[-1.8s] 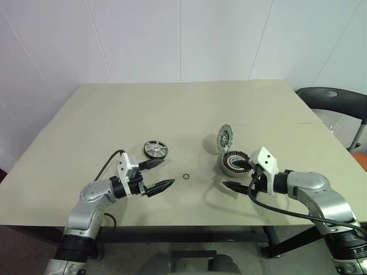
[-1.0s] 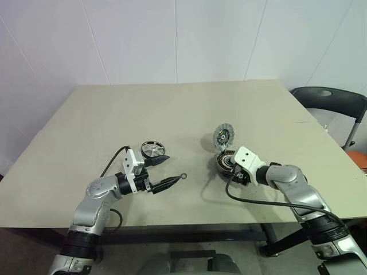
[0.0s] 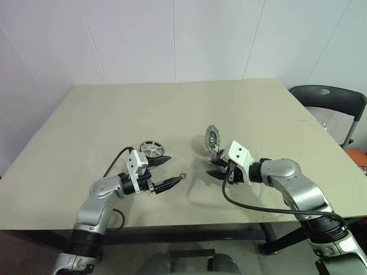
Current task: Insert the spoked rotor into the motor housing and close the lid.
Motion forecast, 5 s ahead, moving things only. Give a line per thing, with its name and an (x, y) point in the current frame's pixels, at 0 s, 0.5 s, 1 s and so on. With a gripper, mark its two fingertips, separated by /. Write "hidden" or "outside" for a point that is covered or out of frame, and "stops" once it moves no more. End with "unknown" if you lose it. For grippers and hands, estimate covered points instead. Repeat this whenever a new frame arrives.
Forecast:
motor housing with copper coils: (227, 162) (228, 161) (230, 161) (232, 161) (230, 160) (228, 160) (224, 157) (224, 155) stops
round grey motor lid: (213, 139) (212, 139) (214, 139) (216, 140) (210, 147) (209, 145) (206, 141) (206, 138) stops
left gripper: (171, 158)/(183, 178) (172, 158)/(184, 178) (174, 160)/(185, 180) (174, 163)/(185, 183) (175, 163)/(186, 183) (177, 163)/(188, 183) (178, 163)/(189, 184) stops
right gripper: (210, 160)/(206, 172) (223, 163)/(213, 180) (229, 161)/(217, 177) (232, 159)/(221, 173) (233, 156)/(222, 170) (230, 162)/(218, 177) (226, 160)/(214, 175) (224, 155)/(210, 169) (225, 153)/(211, 166) stops

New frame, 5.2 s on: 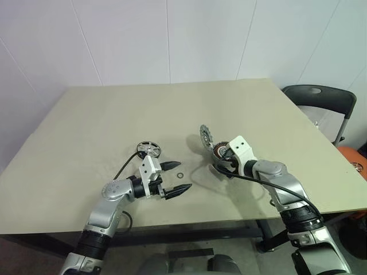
right gripper: (224, 153)/(212, 164) (224, 153)/(212, 165) (225, 154)/(213, 166) (225, 155)/(213, 167) (227, 153)/(214, 165) (226, 147)/(219, 162) (224, 149)/(218, 164) (223, 150)/(217, 167) (224, 152)/(220, 169) stops

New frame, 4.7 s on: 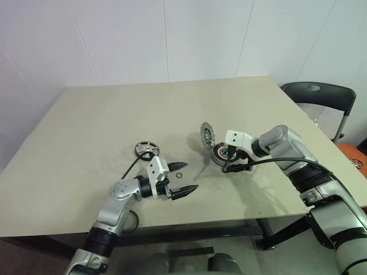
motor housing with copper coils: (225, 154) (225, 154) (225, 154) (225, 154) (224, 155) (220, 163) (214, 173) stops
round grey motor lid: (208, 136) (207, 136) (207, 136) (207, 136) (207, 137) (201, 145) (193, 155) stops
left gripper: (188, 164)/(199, 185) (188, 165)/(198, 186) (187, 165)/(198, 187) (187, 165)/(198, 186) (187, 166)/(198, 187) (175, 168)/(184, 189) (157, 170)/(165, 191) (164, 169)/(173, 189) (171, 168)/(181, 188) (178, 166)/(187, 185) (180, 169)/(184, 179)
right gripper: (227, 152)/(222, 170) (226, 152)/(221, 169) (225, 151)/(220, 168) (224, 152)/(220, 167) (223, 153)/(219, 166) (219, 161)/(217, 174) (214, 170)/(213, 184) (215, 160)/(212, 177) (215, 150)/(211, 170) (216, 143)/(211, 165) (217, 143)/(211, 165)

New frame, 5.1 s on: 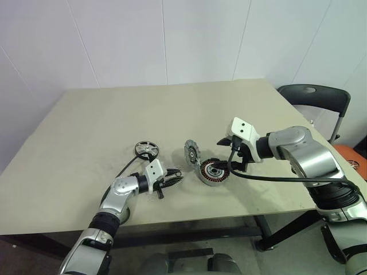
small metal washer: (178, 174) (179, 174) (180, 174) (181, 174) (181, 174) (179, 168) (166, 109) (185, 130) (204, 152) (219, 169) (219, 170)
left gripper: (180, 170)/(183, 177) (181, 172)/(182, 174) (181, 168)/(186, 179) (181, 164)/(189, 183) (183, 169)/(188, 180) (178, 165)/(181, 169) (163, 107)/(168, 110) (182, 128)/(187, 131) (202, 150)/(206, 152) (217, 167)/(221, 169) (219, 165)/(222, 172)
right gripper: (217, 143)/(211, 165) (217, 144)/(212, 166) (218, 144)/(212, 166) (219, 144)/(213, 166) (219, 145)/(213, 166) (220, 146)/(213, 167) (240, 153)/(232, 172) (241, 156)/(232, 175) (242, 159)/(233, 177) stops

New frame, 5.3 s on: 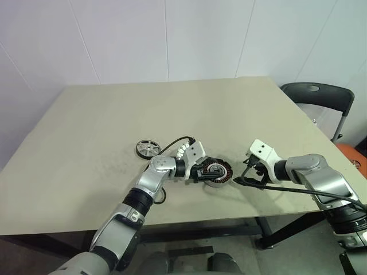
motor housing with copper coils: (217, 172) (212, 171) (207, 170) stops
small metal washer: (218, 172) (213, 171) (208, 169) stops
left gripper: (219, 162)/(223, 175) (208, 130)/(220, 139) (189, 117)/(200, 122) (167, 120)/(178, 124) (164, 122)/(174, 126) (161, 123)/(171, 127) (161, 123)/(171, 128) (161, 123)/(171, 128) (161, 125)/(171, 129) (161, 126)/(172, 131) (163, 129)/(173, 134)
right gripper: (243, 162)/(233, 179) (240, 162)/(230, 179) (224, 157)/(216, 171) (210, 154)/(207, 160) (208, 162)/(205, 166) (206, 168)/(204, 172) (206, 169)/(205, 172) (205, 168)/(204, 171) (204, 167)/(203, 171) (205, 166)/(204, 169) (207, 164)/(206, 166)

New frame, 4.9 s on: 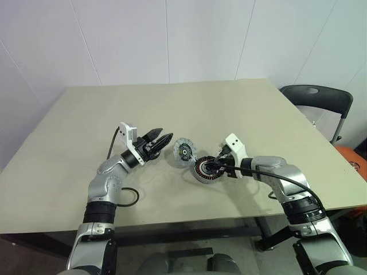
spoked metal rotor: (149, 150) (147, 150) (147, 150) (147, 150) (148, 150) (149, 150) (148, 149) (167, 121) (198, 121) (208, 148) (214, 154)
left gripper: (163, 128)/(173, 133) (163, 130)/(174, 136) (150, 140)/(157, 142) (132, 152)/(137, 151) (139, 151)/(143, 148) (146, 149)/(150, 143) (143, 147)/(146, 143) (160, 119)/(162, 115) (191, 118)/(193, 113) (203, 144)/(205, 140) (209, 149)/(212, 146)
right gripper: (206, 164)/(205, 167) (210, 163)/(209, 165) (212, 161)/(211, 163) (214, 158)/(213, 160) (215, 159)/(213, 161) (215, 159)/(214, 162) (215, 159)/(214, 162) (222, 169)/(220, 171) (229, 175)/(228, 177) (231, 175)/(230, 178) (232, 175)/(231, 177)

